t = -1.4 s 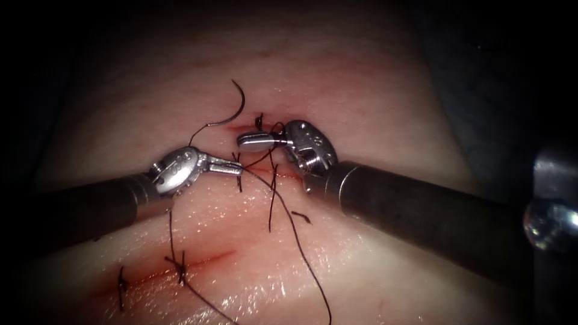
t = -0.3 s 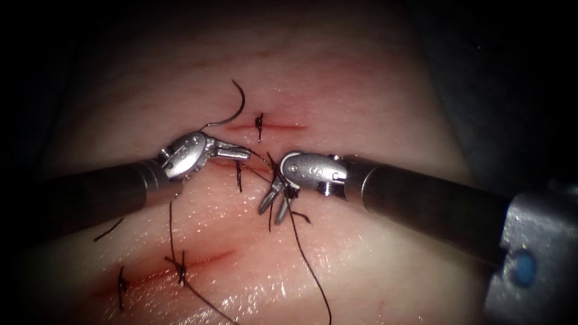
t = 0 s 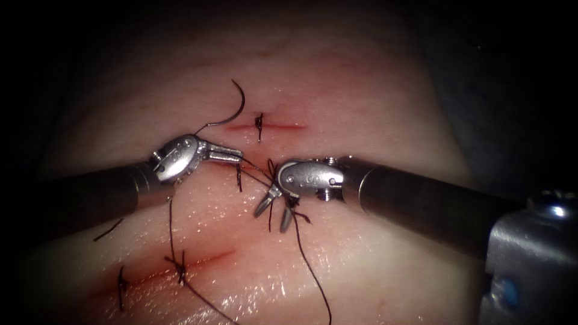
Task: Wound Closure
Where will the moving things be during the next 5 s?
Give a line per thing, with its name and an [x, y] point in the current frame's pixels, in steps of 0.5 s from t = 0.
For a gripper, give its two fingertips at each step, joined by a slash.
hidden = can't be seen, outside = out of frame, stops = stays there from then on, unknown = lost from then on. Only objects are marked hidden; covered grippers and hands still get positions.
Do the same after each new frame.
black suture thread: [246, 235] [246, 237] [246, 239] [245, 243] [244, 248] [242, 250] [241, 251] [239, 253] [240, 251] [245, 246] [246, 240]
left gripper: [242, 153]/[240, 161] [240, 169]/[238, 176] [238, 184]/[236, 191] [235, 236]/[233, 242] [232, 301]/[229, 307] outside outside outside outside [266, 277]/[262, 286] [284, 222]/[281, 231]
right gripper: [255, 216]/[283, 232] [255, 213]/[273, 224] [255, 211]/[264, 217] [259, 194]/[265, 198] [265, 170]/[270, 175] [265, 165]/[271, 169] [266, 159]/[271, 164] [266, 154]/[272, 159] [265, 137]/[282, 162] [293, 110]/[307, 142] [294, 91]/[303, 127]

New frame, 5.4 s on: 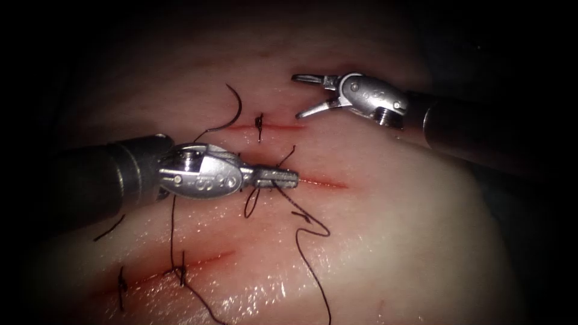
black suture thread: [246, 235] [246, 226] [246, 215] [245, 216] [244, 218] [244, 221] [245, 225] [246, 229] [247, 232] stops
left gripper: [298, 175]/[297, 185] [294, 115]/[293, 124] [299, 87]/[297, 95] [277, 94]/[275, 102] [255, 101]/[252, 108] [251, 115]/[247, 123] [258, 135]/[255, 142] [265, 154]/[262, 162] [275, 175]/[272, 182] [287, 195]/[285, 203] [292, 202]/[289, 210]
right gripper: [292, 78]/[296, 116] [239, 135]/[240, 140] [224, 154]/[226, 162] [233, 139]/[234, 147] [242, 124]/[242, 132] [246, 119]/[246, 129] [247, 120]/[248, 132] [247, 122]/[249, 136] [265, 122]/[258, 144] [282, 150]/[272, 164] [292, 153]/[280, 166]

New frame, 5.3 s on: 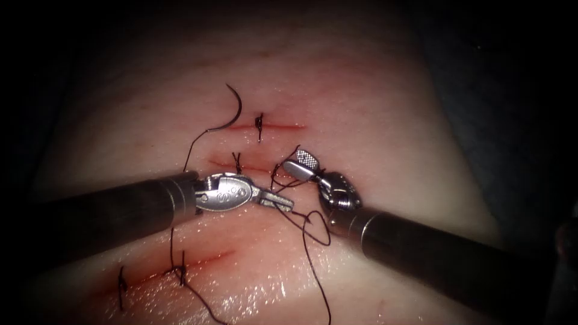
black suture thread: [249, 235] [249, 235] [249, 235] [249, 233] [247, 209] [245, 187] [244, 175] [245, 171] [249, 177] [259, 185] [265, 192]
left gripper: [294, 203]/[291, 211] [293, 202]/[290, 210] [292, 202]/[289, 210] [288, 188]/[285, 196] [287, 101]/[285, 107] [289, 25]/[288, 30] [300, 8]/[299, 14] outside [307, 10]/[306, 15] [307, 37]/[307, 43] [314, 62]/[314, 69]
right gripper: [297, 151]/[284, 163] [294, 139]/[275, 153] [294, 133]/[274, 147] [285, 151]/[282, 155] [278, 163]/[275, 168] [272, 174]/[268, 179] [269, 179]/[264, 185] [266, 183]/[260, 190] [280, 185]/[268, 200] [330, 174]/[312, 200] [363, 161]/[344, 190]

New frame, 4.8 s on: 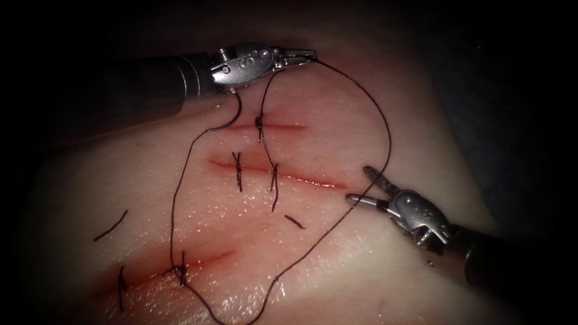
black suture thread: [267, 190] [262, 197] [253, 207] [246, 216] [246, 222] [246, 227] [239, 234] [223, 245] [204, 250] [184, 235] [177, 231]
left gripper: [316, 52]/[316, 60] [311, 76]/[312, 84] [264, 109]/[263, 118] [227, 139]/[225, 148] [232, 159]/[229, 169] [238, 177]/[235, 187] [222, 208]/[218, 218] [172, 259]/[168, 268] [120, 284]/[110, 313] outside [43, 185]/[63, 253]
right gripper: [365, 168]/[347, 197] [359, 151]/[340, 181] [332, 148]/[319, 181] [303, 147]/[296, 182] [269, 151]/[263, 185] [244, 152]/[240, 185] [253, 153]/[250, 187] [297, 162]/[291, 198] [343, 170]/[336, 208] [371, 158]/[366, 195] [366, 149]/[360, 186]

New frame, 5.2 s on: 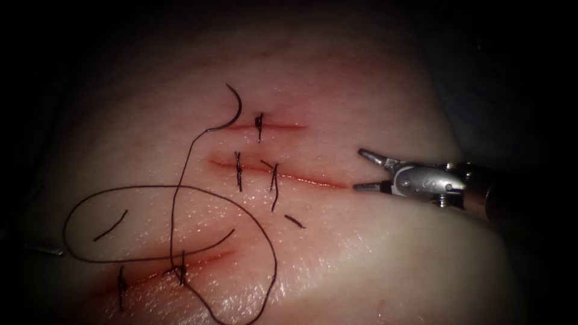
short black thread piece: [275, 202] [275, 202] [275, 202] [275, 202] [275, 202] [270, 197] [263, 188] stops
left gripper: [43, 185]/[63, 253] [209, 178]/[237, 231] [259, 177]/[283, 207] [269, 192]/[283, 213] [268, 193]/[283, 215] [266, 190]/[277, 207] [263, 184]/[267, 190] stops
right gripper: [359, 150]/[353, 187] [339, 155]/[329, 193] [332, 158]/[320, 195] [328, 161]/[317, 198] [324, 163]/[314, 200] [310, 165]/[302, 201] [288, 167]/[285, 201] [266, 163]/[265, 198] [251, 163]/[252, 197] [237, 166]/[239, 196] [237, 182]/[238, 187]

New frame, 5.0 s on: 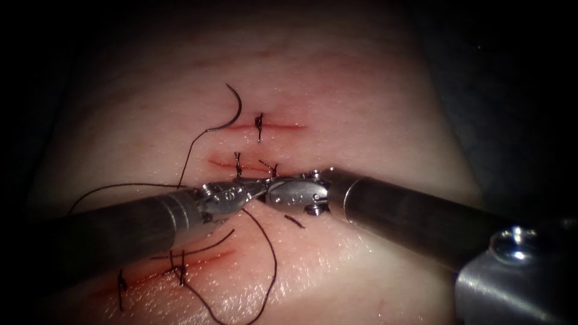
short black thread piece: [262, 187] [243, 189] [196, 151] [171, 144] [157, 157] stops
left gripper: [265, 184]/[266, 188] [245, 187]/[246, 191] [198, 149]/[200, 153] [169, 135]/[174, 145] [134, 125]/[143, 163] [143, 108]/[160, 155] [187, 90]/[213, 127] [216, 77]/[243, 102] [231, 84]/[255, 102] [240, 96]/[263, 115] [249, 106]/[260, 117]
right gripper: [237, 182]/[238, 187] [254, 168]/[254, 200] [321, 160]/[316, 194] [340, 160]/[334, 195] [341, 167]/[336, 201] [341, 172]/[335, 207] [341, 177]/[332, 211] [339, 181]/[329, 215] [337, 183]/[327, 217] stops

